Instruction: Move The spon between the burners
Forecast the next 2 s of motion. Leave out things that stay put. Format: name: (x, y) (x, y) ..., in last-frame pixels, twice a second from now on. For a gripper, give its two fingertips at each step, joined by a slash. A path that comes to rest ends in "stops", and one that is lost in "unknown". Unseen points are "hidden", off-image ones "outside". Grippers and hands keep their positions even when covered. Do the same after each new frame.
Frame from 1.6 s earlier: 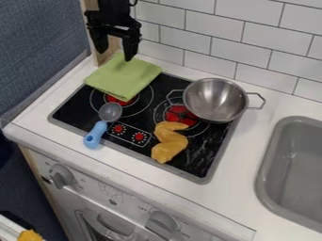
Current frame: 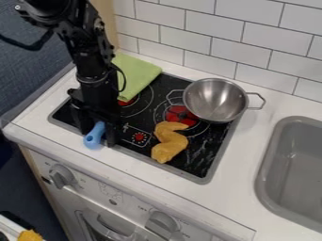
blue-handled spoon: (102, 125) (102, 125) (110, 114) (134, 91) (154, 87)
black robot gripper: (86, 135)/(111, 146) (88, 132)/(107, 141) (99, 120)/(113, 127) (122, 95)/(136, 102) (143, 93)/(157, 99)

